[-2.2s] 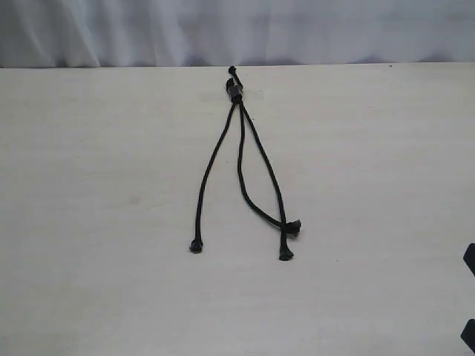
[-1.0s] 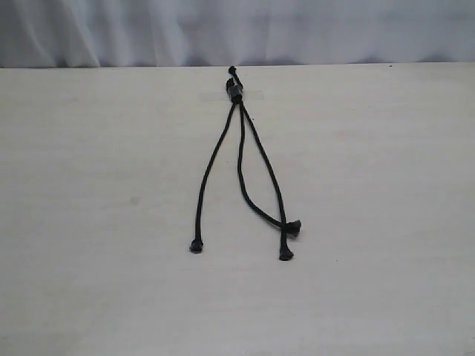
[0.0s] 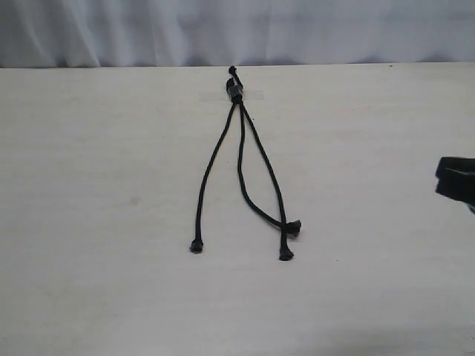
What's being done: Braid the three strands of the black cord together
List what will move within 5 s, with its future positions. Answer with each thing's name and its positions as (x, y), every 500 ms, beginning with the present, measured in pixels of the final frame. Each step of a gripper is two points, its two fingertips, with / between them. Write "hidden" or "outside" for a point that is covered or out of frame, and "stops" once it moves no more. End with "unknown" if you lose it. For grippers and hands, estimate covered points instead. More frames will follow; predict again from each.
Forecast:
black three-strand cord: (243, 171) (243, 171) (243, 171) (238, 170) (230, 169) (229, 170) (231, 167) (243, 164) (255, 163) stops
robot's left gripper: outside outside (72, 200)/(72, 200) (84, 197)/(84, 197) (86, 198)/(86, 198) (86, 197)/(86, 197) (89, 188)/(89, 188) (109, 215)/(109, 215) (230, 214)/(230, 214) (273, 229)/(298, 244) (271, 245)/(281, 251)
robot's right gripper: (438, 173)/(441, 173) (354, 182)/(357, 182) (249, 206)/(261, 200) (261, 225)/(264, 223) (165, 196)/(169, 195) (168, 212)/(196, 206) (209, 223)/(212, 222) (294, 182)/(297, 181) (314, 183)/(317, 183) (318, 181)/(321, 181) (318, 178)/(320, 179)

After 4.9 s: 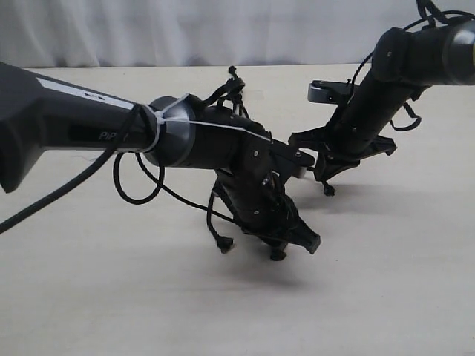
black three-strand cord: (255, 163) (249, 159) (242, 155) (240, 158) (242, 159) (242, 159) (243, 159) (248, 155) (250, 151) stops
robot's left gripper: (266, 242)/(287, 254) (270, 211)/(271, 211) (186, 167)/(186, 168) (181, 199)/(182, 199) (159, 144)/(185, 157) (90, 100)/(121, 106) (92, 100)/(123, 106) (140, 177)/(168, 179) (195, 191)/(195, 191) (194, 196)/(194, 196) (193, 198)/(193, 198)
robot's right gripper: (318, 178)/(320, 179) (317, 178)/(320, 178) (317, 178)/(320, 178) (320, 178)/(323, 178) (303, 157)/(324, 158) (207, 230)/(228, 218) (217, 237)/(220, 235) (274, 180)/(277, 179) (275, 160)/(277, 159) (281, 155)/(283, 154) (295, 146)/(297, 145)

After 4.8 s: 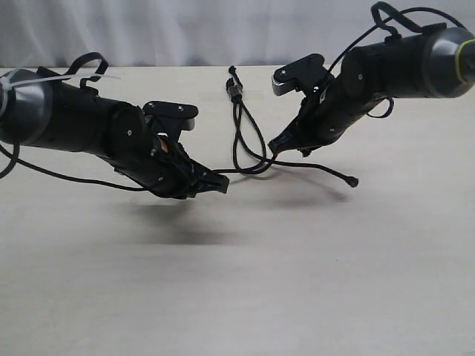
black three-strand cord: (252, 148) (251, 152) (246, 159) (242, 172) stops
robot's left gripper: (194, 196)/(194, 196) (191, 202)/(191, 202) (187, 161)/(187, 161) (202, 219)/(202, 219) (226, 231)/(226, 231) (183, 179)/(183, 179) (30, 157)/(30, 157) outside outside outside outside
robot's right gripper: (298, 146)/(300, 145) (295, 169)/(297, 168) (292, 203)/(295, 202) (283, 230)/(286, 230) (269, 235)/(280, 234) (309, 194)/(321, 195) (419, 191)/(422, 191) outside outside outside outside

